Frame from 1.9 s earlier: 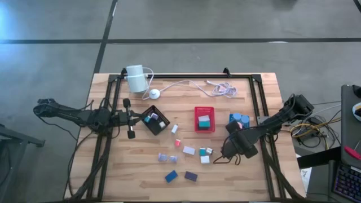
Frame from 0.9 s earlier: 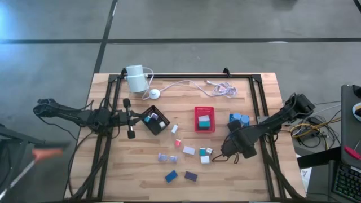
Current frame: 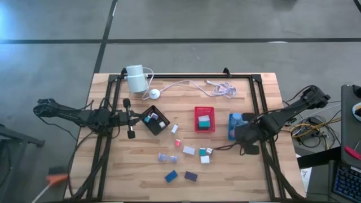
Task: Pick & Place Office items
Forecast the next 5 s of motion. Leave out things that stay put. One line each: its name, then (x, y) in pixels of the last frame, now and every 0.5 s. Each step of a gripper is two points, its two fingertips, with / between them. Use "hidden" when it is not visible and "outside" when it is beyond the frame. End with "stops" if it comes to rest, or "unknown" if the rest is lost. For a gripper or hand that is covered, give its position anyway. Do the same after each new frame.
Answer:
robot's right gripper: (242, 136)/(242, 135) (245, 145)/(245, 145) (245, 151)/(245, 150) (247, 144)/(247, 143) (247, 140)/(248, 139) (247, 140)/(247, 139) (249, 140)/(249, 139) (245, 141)/(251, 136) (244, 139)/(255, 133) (242, 138)/(252, 132) (241, 137)/(252, 132)

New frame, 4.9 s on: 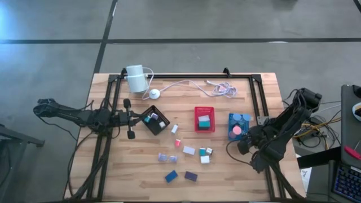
robot's right gripper: (241, 138)/(252, 132) (241, 137)/(252, 131) (243, 136)/(250, 132) (245, 137)/(251, 134) (247, 137)/(252, 133) (244, 133)/(249, 128) (245, 136)/(250, 130) (242, 134)/(247, 129) (240, 132)/(243, 126) (237, 131)/(240, 124) (234, 131)/(238, 123)

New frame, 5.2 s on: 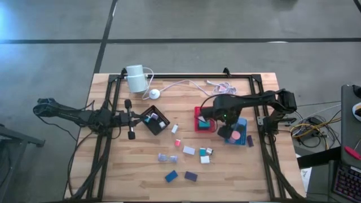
robot's left gripper: (148, 117)/(148, 118) (148, 117)/(148, 118) (148, 117)/(148, 118) (148, 117)/(148, 118) (148, 117)/(148, 117) (150, 114)/(150, 115) (160, 126)/(160, 126) (172, 122)/(172, 122) (185, 134)/(185, 137) (190, 142)/(188, 151) (188, 144)/(186, 155)
robot's right gripper: (232, 131)/(236, 122) (226, 128)/(229, 120) (211, 122)/(212, 116) (219, 125)/(219, 125) (222, 128)/(222, 128) (224, 116)/(224, 116) (224, 110)/(224, 110) (223, 111)/(223, 111) stops

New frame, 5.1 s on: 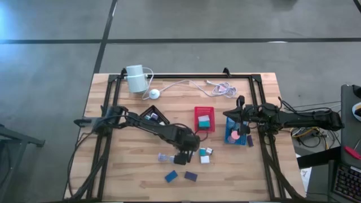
pale lavender eraser: (189, 150) (189, 150) (192, 148) (174, 131) (154, 114) (145, 106) (171, 105) (198, 114) hidden hidden (201, 116)
robot's left gripper: (188, 144)/(186, 155) (188, 145)/(186, 154) (190, 146)/(188, 151) (177, 128)/(176, 135) (147, 114)/(147, 120) (144, 111)/(144, 117) (169, 103)/(171, 109) (200, 113)/(201, 118) (202, 117)/(202, 122) (202, 112)/(202, 125) (170, 107)/(170, 109)

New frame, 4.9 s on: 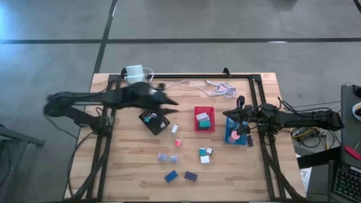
robot's left gripper: (180, 105)/(180, 111) (153, 111)/(153, 111) (149, 112)/(149, 112) stops
robot's right gripper: (222, 113)/(222, 113) (222, 113)/(222, 113) (222, 113)/(222, 113) (223, 112)/(223, 112) (214, 110)/(214, 110) (188, 118)/(188, 117) (174, 132)/(176, 123) (170, 129)/(176, 120) (172, 133)/(178, 123) stops

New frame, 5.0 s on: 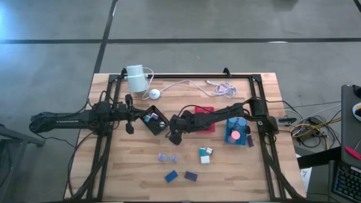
small white block: hidden hidden (169, 130) (198, 120) (222, 114) (228, 112) (217, 113) (189, 118) (170, 119) (154, 119) (154, 121)
robot's right gripper: (172, 132)/(177, 123) (173, 132)/(175, 126) (169, 133)/(171, 125) (199, 125)/(198, 117) (224, 118)/(223, 111) (232, 117)/(231, 109) (221, 116)/(222, 109) (188, 122)/(189, 114) (163, 127)/(161, 120) (156, 125)/(155, 118) (157, 125)/(156, 118)

